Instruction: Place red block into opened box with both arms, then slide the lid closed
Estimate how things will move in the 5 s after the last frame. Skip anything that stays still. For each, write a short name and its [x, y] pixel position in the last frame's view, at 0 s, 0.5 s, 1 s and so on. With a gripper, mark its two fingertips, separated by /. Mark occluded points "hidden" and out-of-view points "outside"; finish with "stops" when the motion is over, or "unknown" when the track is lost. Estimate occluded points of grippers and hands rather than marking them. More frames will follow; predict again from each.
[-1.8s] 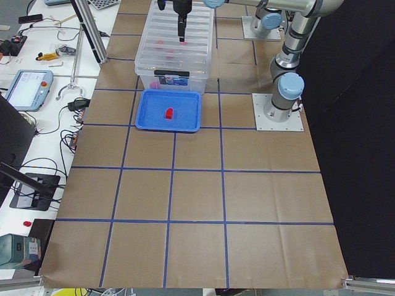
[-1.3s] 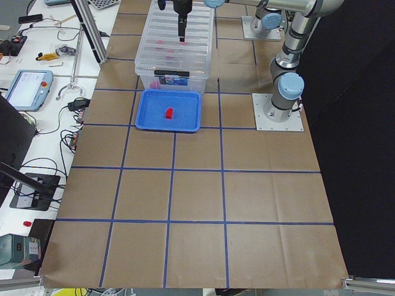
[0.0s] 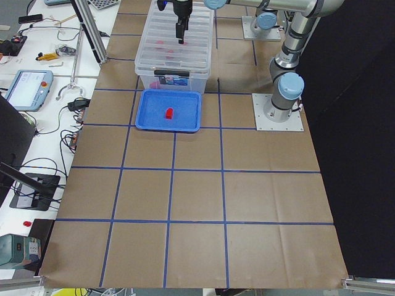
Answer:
red block: [169, 113] [169, 113] [169, 113] [169, 113] [169, 113] [169, 113] [169, 113] [168, 108] [166, 92] [163, 75] [166, 67]
clear ribbed box lid: [177, 35] [177, 35] [177, 35] [177, 35] [178, 33] [179, 26] [179, 21] [180, 18] [180, 15] stops
robot's left gripper: [181, 44]/[186, 32] [175, 56]/[187, 45] [167, 73]/[184, 67] [161, 87]/[179, 83] [159, 96]/[175, 95] [161, 106]/[177, 106] [163, 112]/[178, 113] [164, 113]/[176, 114] [163, 107]/[169, 108] [160, 84]/[166, 83] [164, 61]/[171, 59]
robot's right gripper: [191, 2]/outside [190, 3]/outside [192, 5]/outside [192, 5]/outside [192, 2]/outside outside outside outside outside outside outside

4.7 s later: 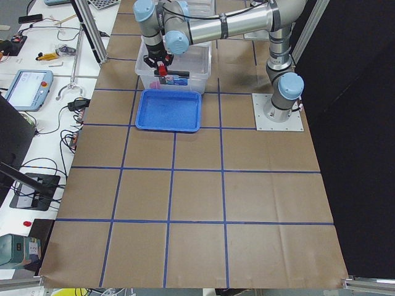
red block: [162, 70] [168, 66] [173, 62] [178, 68] hidden hidden hidden hidden hidden hidden hidden
robot's left gripper: [160, 74]/[167, 73] [167, 59]/[173, 58] [174, 68]/[179, 67] [177, 73]/[182, 73] [175, 76]/[184, 75] [170, 70]/[185, 68] [175, 53]/[191, 49] [176, 42]/[193, 38] [175, 39]/[192, 35] [174, 38]/[189, 32] [178, 41]/[187, 31]

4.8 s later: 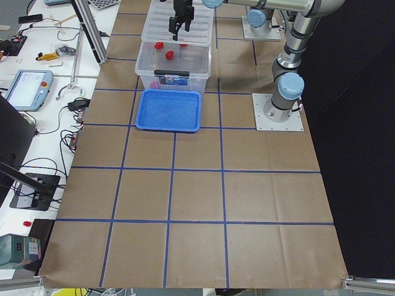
clear ribbed box lid: [180, 12] [180, 12] [180, 12] [180, 13] [180, 14] [179, 17] [179, 20] [179, 24] [178, 28] [178, 31] [178, 33]
robot's left gripper: [176, 40]/[187, 32] [184, 40]/[188, 29] stops
robot's right gripper: outside outside outside outside outside outside outside outside outside [194, 0]/outside [195, 2]/outside

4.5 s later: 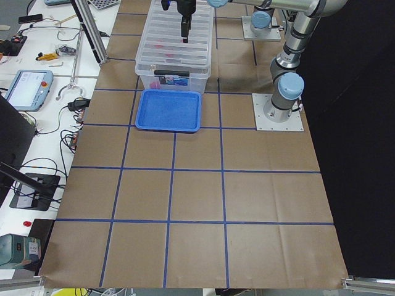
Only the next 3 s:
robot's right gripper: [194, 0]/outside [195, 2]/outside [194, 2]/outside outside outside stops

